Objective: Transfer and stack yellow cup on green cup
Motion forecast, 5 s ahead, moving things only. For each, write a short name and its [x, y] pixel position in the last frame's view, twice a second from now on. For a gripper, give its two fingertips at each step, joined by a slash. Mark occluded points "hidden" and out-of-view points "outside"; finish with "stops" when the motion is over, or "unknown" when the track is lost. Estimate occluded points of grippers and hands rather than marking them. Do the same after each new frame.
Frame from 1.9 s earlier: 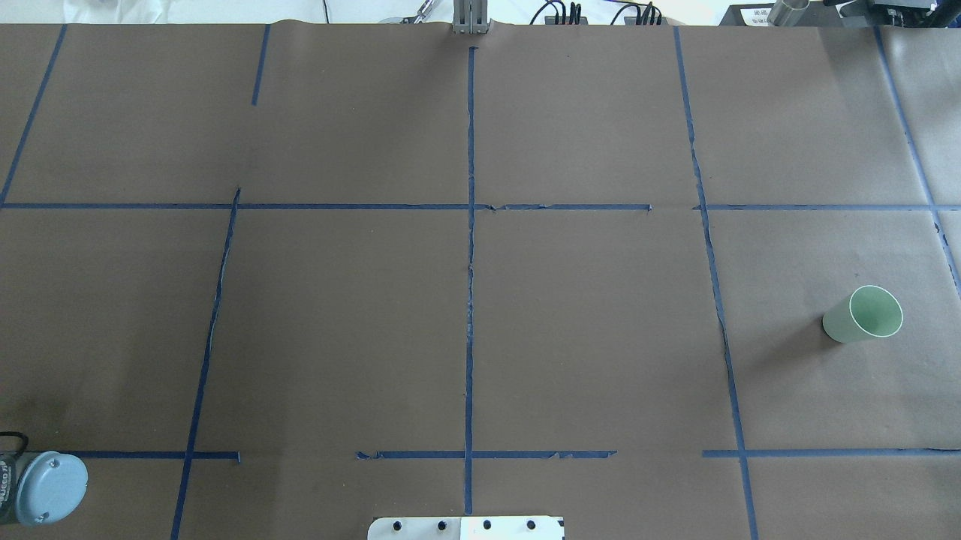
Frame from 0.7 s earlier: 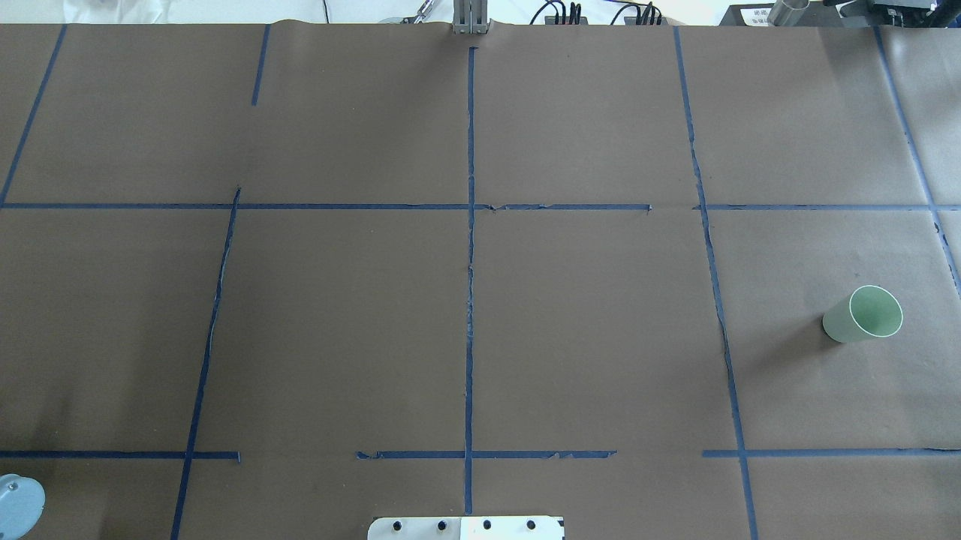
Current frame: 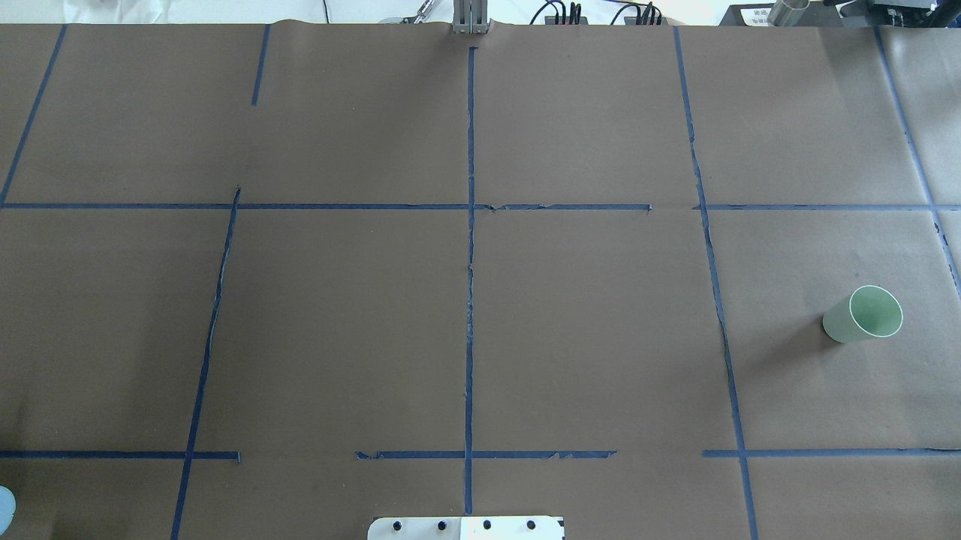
yellow cup: hidden hidden hidden hidden hidden hidden hidden hidden [126, 3] [223, 18] [331, 34]
robot's left gripper: outside outside outside outside outside outside outside outside outside/[161, 1] [277, 40]/[322, 42] [358, 51]/[406, 52]

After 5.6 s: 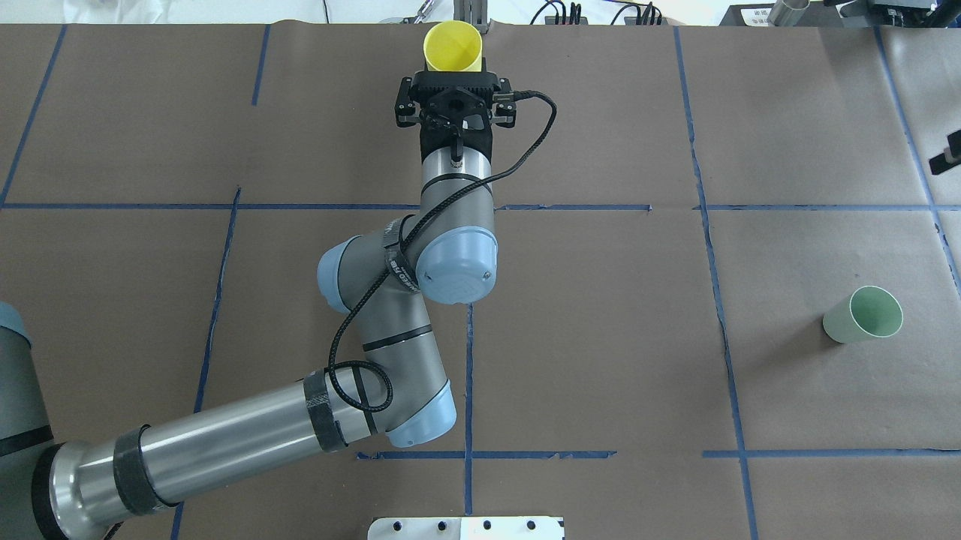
yellow cup: [453, 52] [459, 72] [462, 81] [464, 84] [465, 85] [466, 87] [464, 88] [463, 89] [461, 87] [447, 45] hidden
robot's left gripper: [430, 63]/[478, 64] [439, 81]/[485, 81] [441, 89]/[487, 90] [444, 93]/[489, 93] [444, 93]/[490, 94] [444, 94]/[489, 95] [443, 94]/[488, 95] [442, 94]/[488, 95] [441, 94]/[487, 95] [431, 99]/[493, 102] [424, 107]/[486, 111]
robot's right gripper: [935, 169]/outside [784, 107]/[855, 114] [617, 47]/[693, 54] [489, 41]/[565, 42] [469, 68]/[537, 65] [473, 82]/[533, 78] [469, 91]/[519, 88] [468, 94]/[508, 92] [486, 93]/[489, 93] [477, 64]/[480, 64] outside

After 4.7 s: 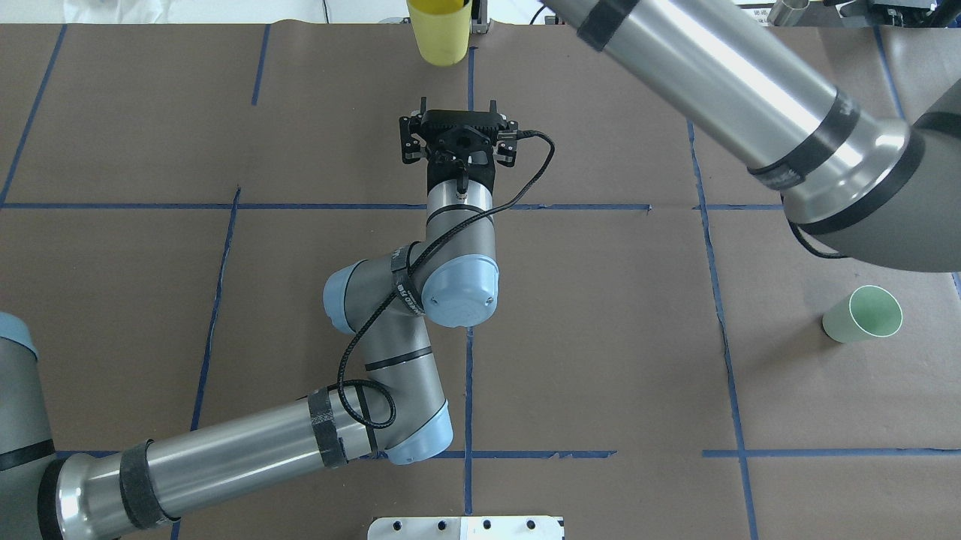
yellow cup: [440, 24] hidden hidden [655, 57] [773, 115] [829, 170] [881, 225] [907, 255] [905, 269] [901, 278] [901, 284]
robot's left gripper: [427, 102]/[490, 105] [425, 105]/[487, 110] [404, 59]/[471, 69] [334, 51]/[399, 62] [278, 90]/[338, 103] [260, 148]/[319, 160] [234, 178]/[294, 185] stops
robot's right gripper: [471, 15]/[474, 16] outside outside [678, 56]/[681, 56] [796, 118]/[799, 118] [887, 190]/[889, 189] [917, 232]/[919, 231] [924, 249]/[926, 248] [924, 262]/[926, 261] [914, 273]/[916, 272] [917, 278]/[918, 277]

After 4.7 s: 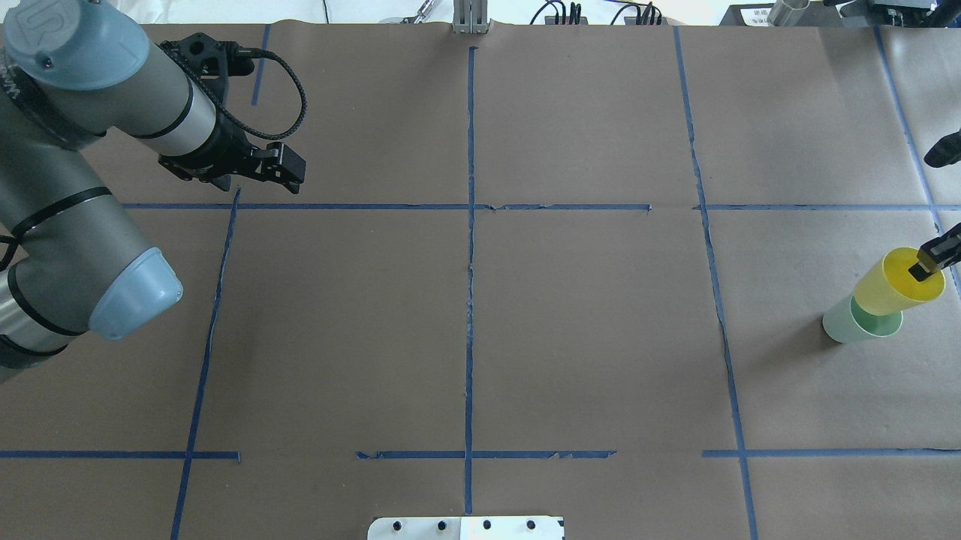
yellow cup: [901, 280] [901, 286] [877, 313] stops
robot's left gripper: [232, 185]/[295, 187] [233, 184]/[296, 187] [234, 184]/[297, 186] [233, 184]/[296, 187] [200, 177]/[262, 189] [26, 152]/[86, 175] outside outside outside outside outside
robot's right gripper: [916, 275]/[917, 274] [916, 280]/[917, 279] [909, 285]/[917, 282] [905, 291]/[951, 272] outside outside stops

